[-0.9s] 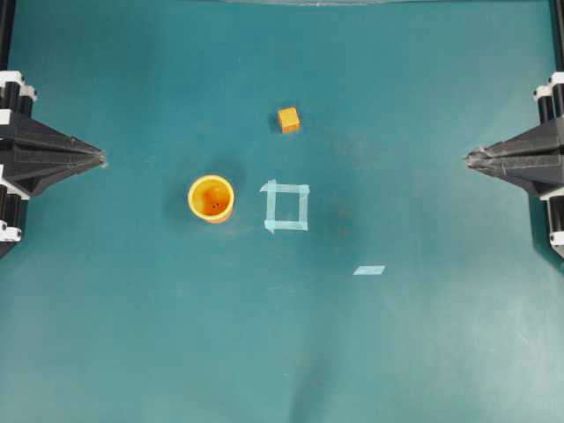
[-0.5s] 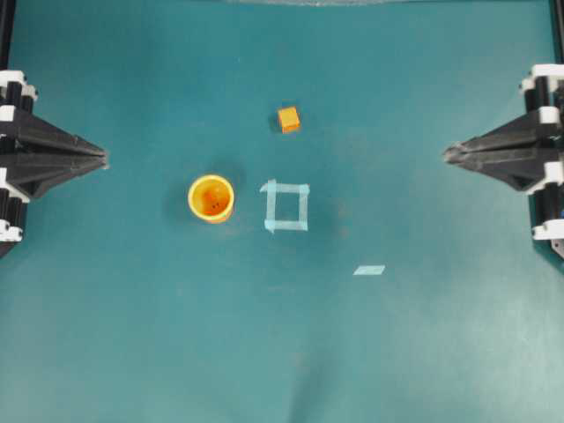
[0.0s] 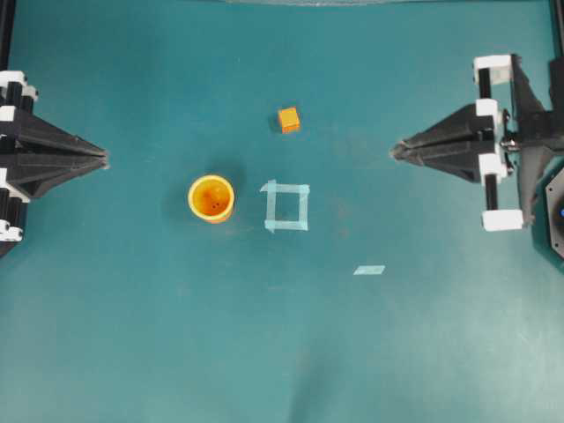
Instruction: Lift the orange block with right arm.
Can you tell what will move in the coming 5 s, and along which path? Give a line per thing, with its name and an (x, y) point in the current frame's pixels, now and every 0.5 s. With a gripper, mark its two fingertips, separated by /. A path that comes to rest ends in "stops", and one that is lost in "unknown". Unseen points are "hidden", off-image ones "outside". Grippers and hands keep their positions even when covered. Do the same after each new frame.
robot's right gripper: (401, 165)/(400, 142) (365, 174)/(366, 107) (324, 176)/(329, 113) (278, 161)/(302, 108) (268, 100)/(318, 77) (267, 87)/(317, 67) (265, 85)/(315, 68) (266, 88)/(314, 71) (264, 101)/(310, 84) (271, 111)/(316, 95) (272, 121)/(315, 108)

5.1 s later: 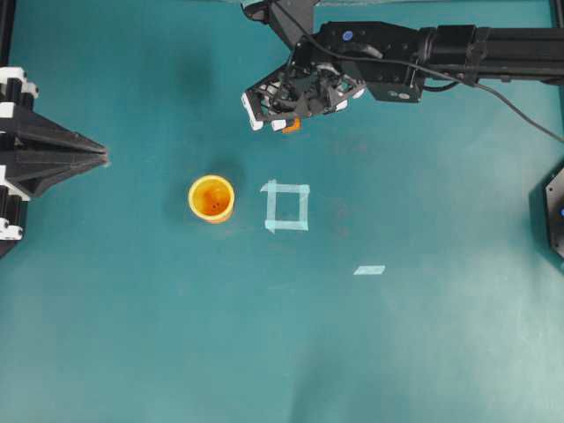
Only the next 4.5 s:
orange block: (289, 120) (289, 120) (289, 120) (288, 120) (286, 118) (281, 106) (280, 89) (284, 73) (286, 62) (286, 56)
robot's right gripper: (271, 121)/(314, 109) (269, 124)/(312, 112) (268, 126)/(310, 113) (270, 125)/(307, 115) (273, 125)/(308, 115) (264, 112)/(301, 101) (263, 96)/(301, 84) (268, 80)/(308, 68) (265, 65)/(307, 52) (266, 62)/(308, 49)

